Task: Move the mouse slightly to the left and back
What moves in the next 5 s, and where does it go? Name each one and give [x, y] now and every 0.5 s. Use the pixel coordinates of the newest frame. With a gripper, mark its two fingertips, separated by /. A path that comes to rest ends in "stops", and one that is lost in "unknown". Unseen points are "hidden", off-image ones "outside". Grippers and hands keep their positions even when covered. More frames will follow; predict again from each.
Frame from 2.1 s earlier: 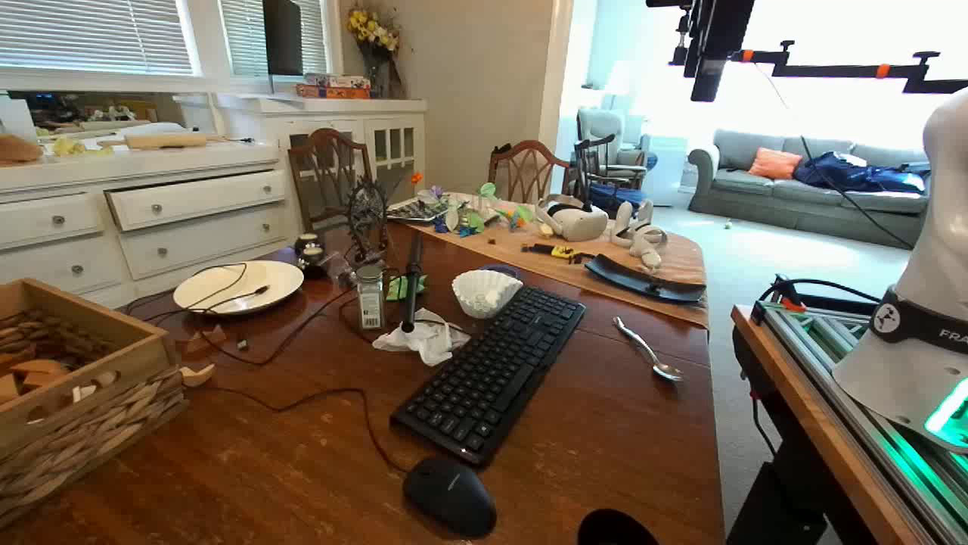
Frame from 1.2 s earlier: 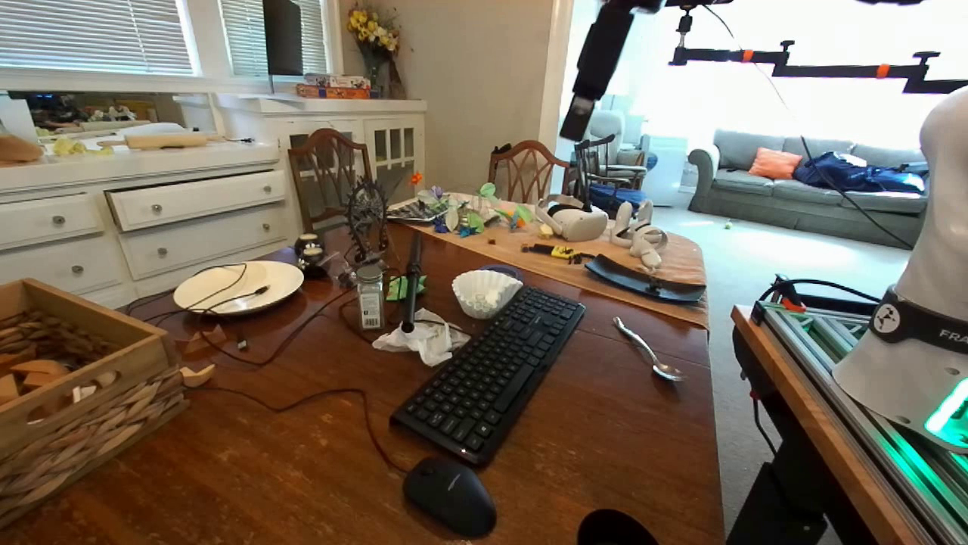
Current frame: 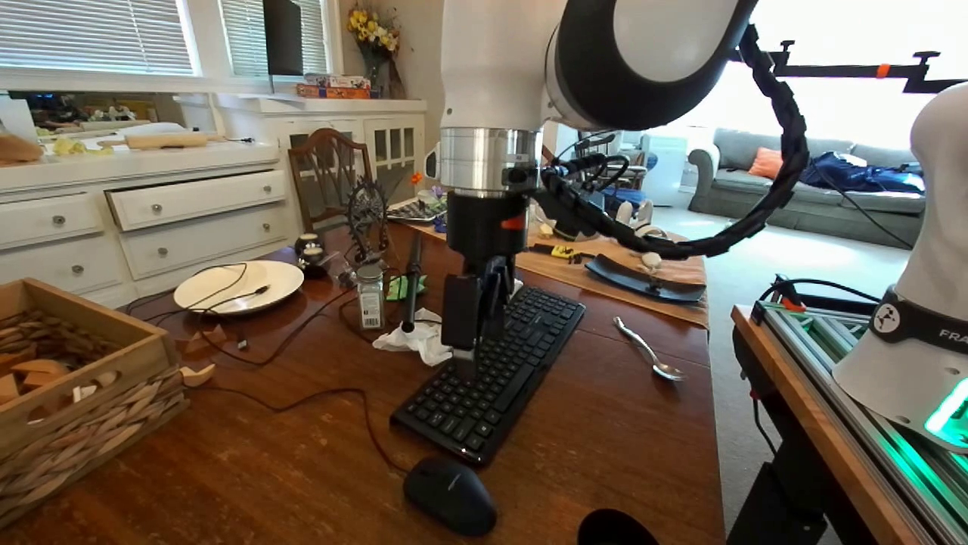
gripper: [493, 337]/[469, 377] [488, 338]/[465, 379] [486, 386]/[463, 438] [464, 423]/[436, 480] [464, 447]/[436, 509] [465, 457]/[439, 517] [470, 459]/[444, 520] [468, 462]/[439, 525] [464, 468]/[426, 530] [471, 472]/[428, 539] [471, 464]/[429, 529]

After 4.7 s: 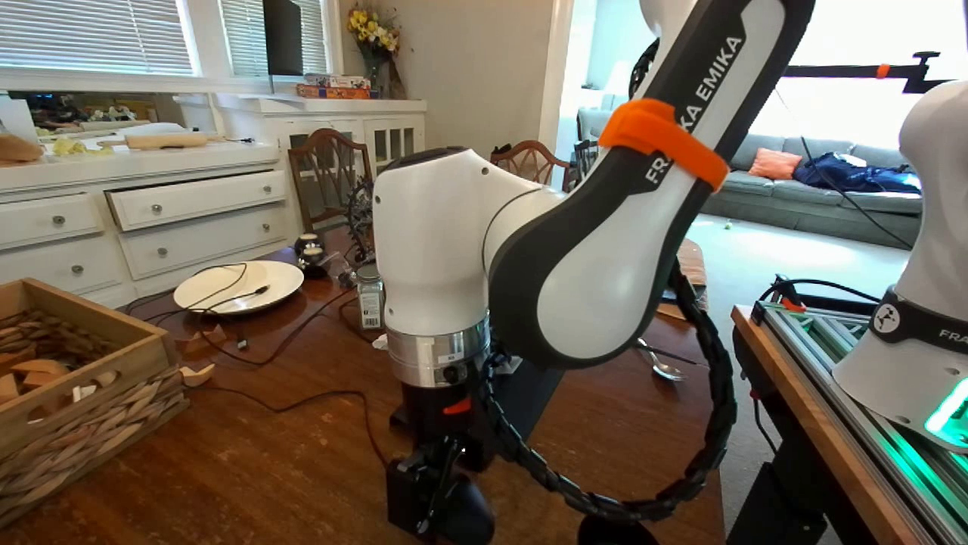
black computer mouse: [448, 507] [448, 507] [445, 512] [439, 520] [421, 538] [408, 543] hidden hidden hidden [394, 512] [413, 490]
gripper: [473, 468]/[430, 534] [470, 468]/[430, 528] [461, 482]/[432, 528] [452, 492]/outside [429, 516]/outside [413, 534]/outside outside [400, 536]/outside [390, 510]/outside [405, 484]/[385, 536] [432, 460]/[410, 503]

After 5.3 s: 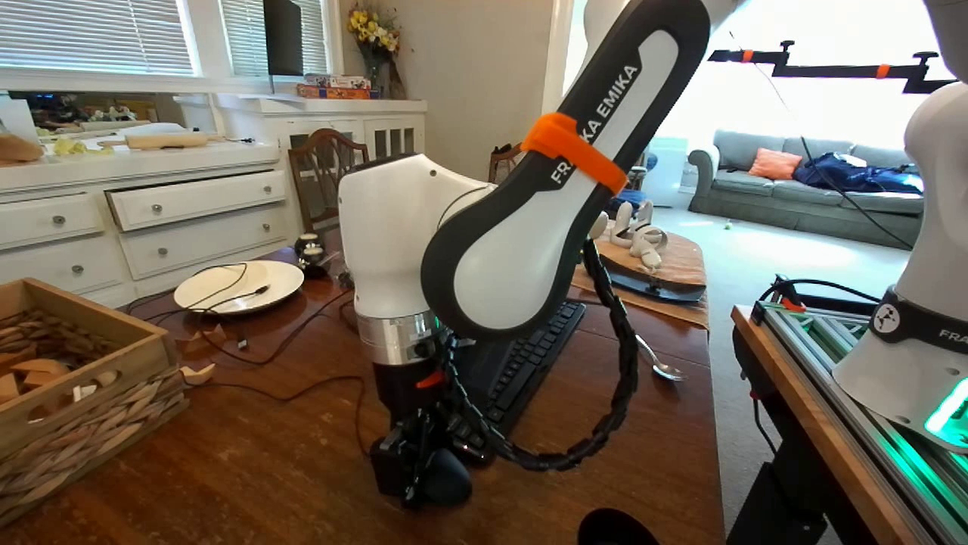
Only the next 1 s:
gripper: [441, 453]/[415, 502] [446, 445]/[415, 505] [438, 409]/[403, 465]

